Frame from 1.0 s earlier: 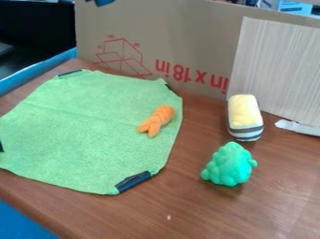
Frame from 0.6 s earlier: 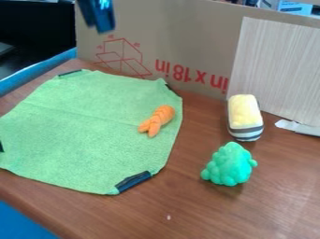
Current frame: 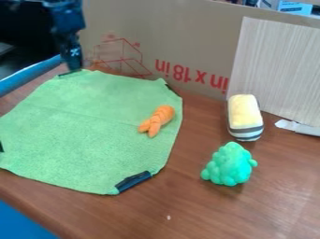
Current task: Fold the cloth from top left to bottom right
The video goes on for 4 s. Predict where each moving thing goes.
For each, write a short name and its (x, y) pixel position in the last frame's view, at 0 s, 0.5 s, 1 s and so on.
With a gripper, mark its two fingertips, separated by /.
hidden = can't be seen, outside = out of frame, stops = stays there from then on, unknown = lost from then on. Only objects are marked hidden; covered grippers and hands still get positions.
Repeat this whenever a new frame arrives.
green cloth with black taped corners: (90, 129) (90, 129) (90, 129) (89, 128) (89, 128) (90, 126) (93, 138) (95, 145) (98, 150)
black robot gripper: (76, 70)/(66, 61) (66, 68)/(57, 60) (70, 73)/(63, 67) (73, 78)/(68, 74) (75, 82)/(73, 79) (92, 74)/(88, 72) (101, 105)/(97, 103) (102, 144)/(99, 141) (118, 160)/(114, 157)

